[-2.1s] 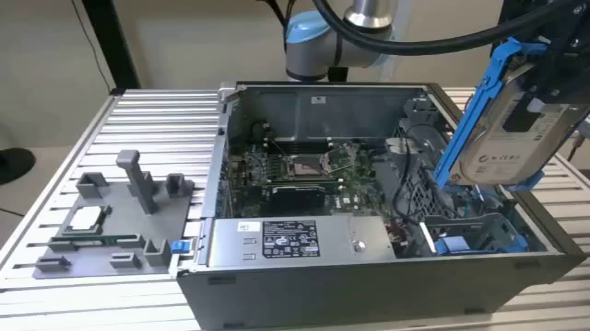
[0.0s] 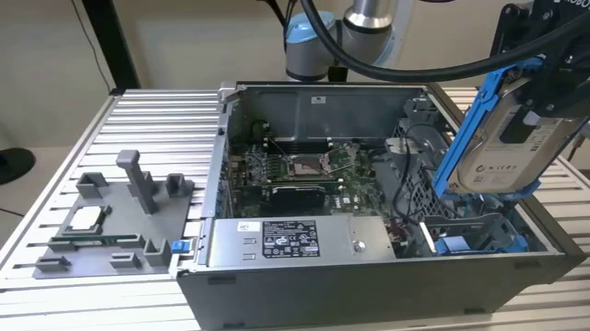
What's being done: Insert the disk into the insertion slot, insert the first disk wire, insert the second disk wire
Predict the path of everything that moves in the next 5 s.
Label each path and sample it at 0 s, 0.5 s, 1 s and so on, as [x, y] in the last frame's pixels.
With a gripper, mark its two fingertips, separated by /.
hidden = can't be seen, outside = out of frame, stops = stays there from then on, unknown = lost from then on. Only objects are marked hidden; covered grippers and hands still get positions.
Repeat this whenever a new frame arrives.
hard disk in blue caddy: [518, 131] [518, 131] [517, 132] [516, 134] [516, 135] [514, 136] [514, 137] [513, 137] [513, 138] [512, 142] [511, 148]
gripper: [500, 131]/[500, 131] [500, 132]/[500, 132] [500, 133]/[500, 133] [498, 135]/[498, 135] [497, 136]/[497, 136] [496, 138]/[496, 138] [495, 139]/[495, 139] [495, 140]/[495, 140] [495, 140]/[495, 140] [494, 143]/[494, 143] [495, 151]/[495, 151]

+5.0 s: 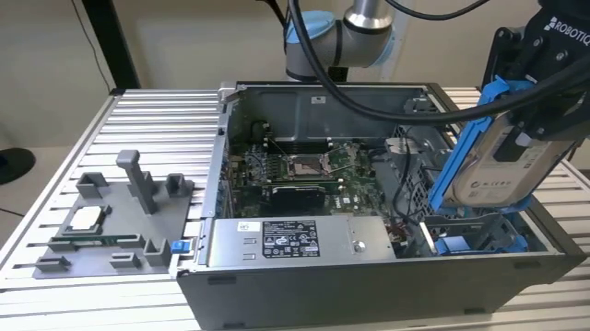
hard disk in blue caddy: [511, 148] [512, 158] [514, 165] [515, 170] [513, 175] [509, 179] [504, 183] stops
gripper: [495, 151]/[495, 151] [495, 160]/[495, 160] [499, 165]/[499, 165] [503, 168]/[503, 168] [499, 173]/[499, 173] [494, 179]/[494, 179] [488, 181]/[488, 181] stops

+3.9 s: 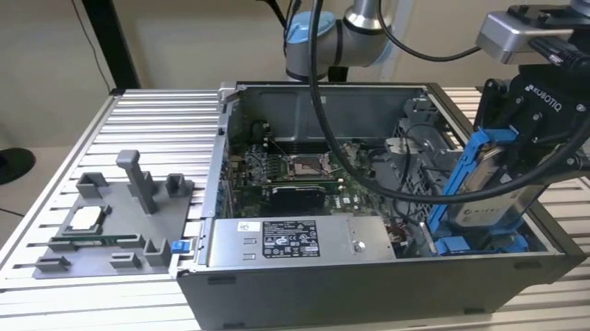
hard disk in blue caddy: [498, 186] [499, 186] [500, 186] [500, 186] [501, 186] [501, 186] [501, 188] [498, 190] [495, 194] [491, 199] [487, 204]
gripper: [483, 182]/[483, 182] [486, 177]/[486, 177] [485, 178]/[485, 178] [486, 182]/[486, 182] [485, 182]/[485, 182] [486, 182]/[486, 182] [485, 183]/[485, 183] [483, 186]/[483, 186] [479, 191]/[479, 191] [476, 196]/[476, 196] [472, 201]/[472, 201]

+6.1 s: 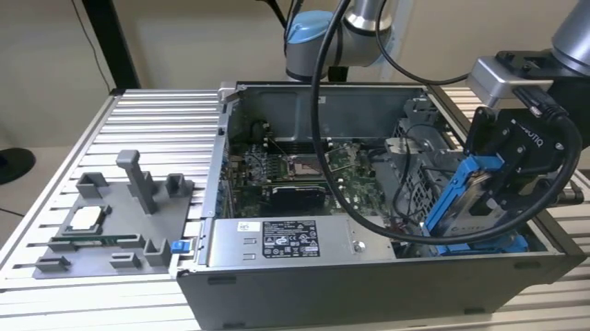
hard disk in blue caddy: [484, 208] [484, 208] [484, 208] [483, 209] [480, 213] [464, 239] [454, 254] stops
gripper: [470, 203]/[470, 203] [470, 203]/[470, 203] [470, 203]/[470, 203] [469, 203]/[469, 203] [459, 169]/[495, 228] [459, 169]/[494, 228] [459, 169]/[494, 227] [465, 159]/[503, 218] [470, 153]/[510, 211] [485, 182]/[485, 182] [478, 174]/[478, 174]

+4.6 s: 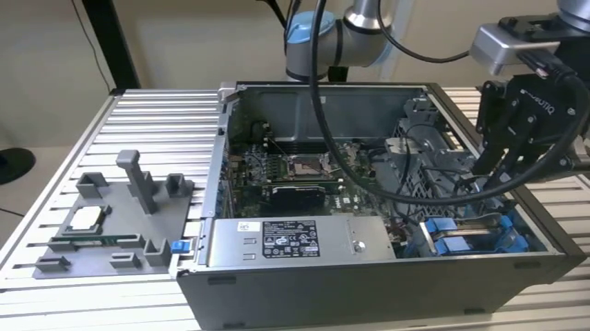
gripper: [483, 180]/[483, 180] [478, 174]/[478, 174] [472, 173]/[472, 173] [460, 143]/[497, 196] [456, 145]/[491, 198] [456, 144]/[490, 197] [454, 141]/[486, 194] [452, 139]/[483, 193] [456, 153]/[474, 184] [463, 171]/[463, 171] [463, 171]/[463, 171]

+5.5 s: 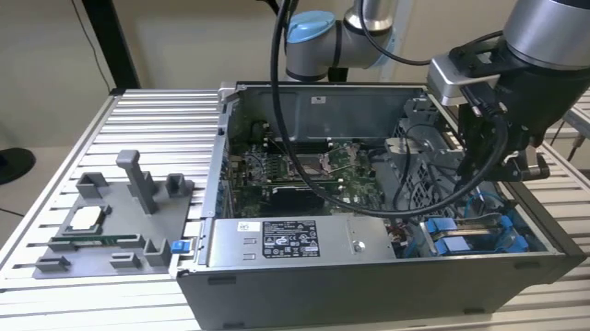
gripper: [466, 177]/[466, 177] [469, 183]/[469, 183] [472, 189]/[472, 189] [476, 196]/[476, 196] [481, 201]/[481, 201] [488, 205]/[488, 205] [495, 208]/[495, 208] [497, 208]/[497, 208] [490, 203]/[490, 203] [486, 203]/[486, 203] [483, 206]/[483, 206]

